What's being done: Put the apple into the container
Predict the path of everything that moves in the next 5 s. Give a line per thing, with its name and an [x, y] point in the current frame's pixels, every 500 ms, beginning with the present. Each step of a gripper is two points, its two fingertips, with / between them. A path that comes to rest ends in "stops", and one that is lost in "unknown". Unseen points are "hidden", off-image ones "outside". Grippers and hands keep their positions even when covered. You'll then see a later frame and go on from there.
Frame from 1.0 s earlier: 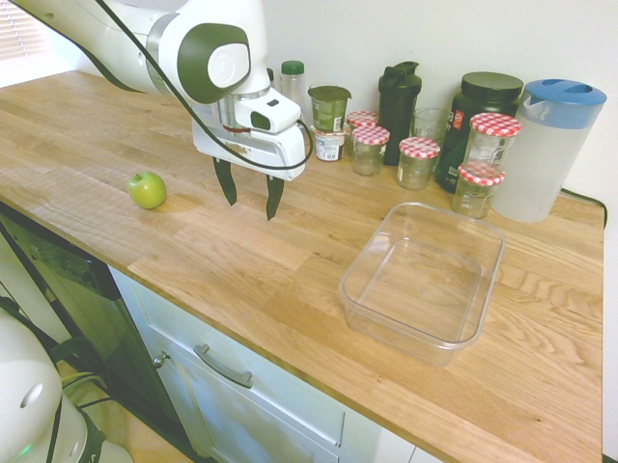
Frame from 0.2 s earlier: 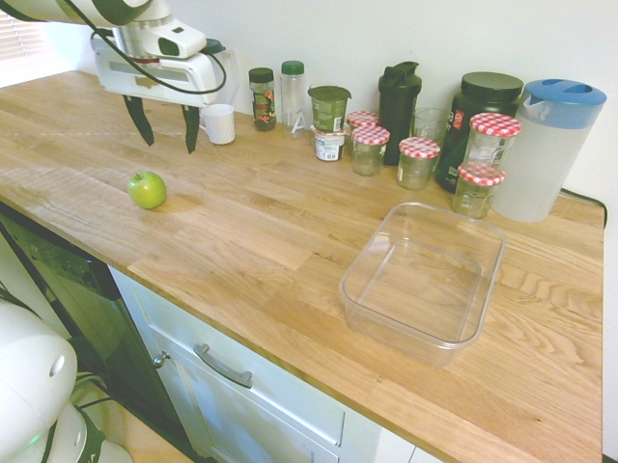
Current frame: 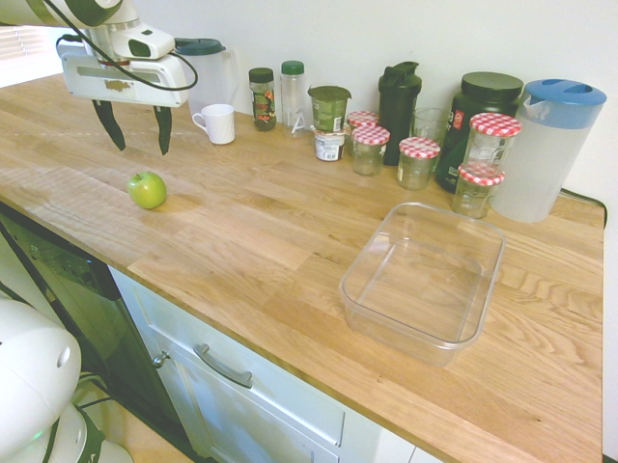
green apple: [147, 190] [147, 190] [144, 190] [142, 189] [152, 172] [247, 134] [340, 171] [385, 215] [398, 252] [399, 269] [396, 269]
gripper: [165, 150]/[125, 146] [155, 173]/[114, 176] [162, 185]/[121, 189] [162, 191]/[122, 195] [165, 181]/[133, 183] [269, 127]/[237, 123] [372, 188]/[335, 175] [419, 252]/[382, 231] [421, 279]/[386, 257] [421, 280]/[381, 255] [342, 144]/[296, 133]

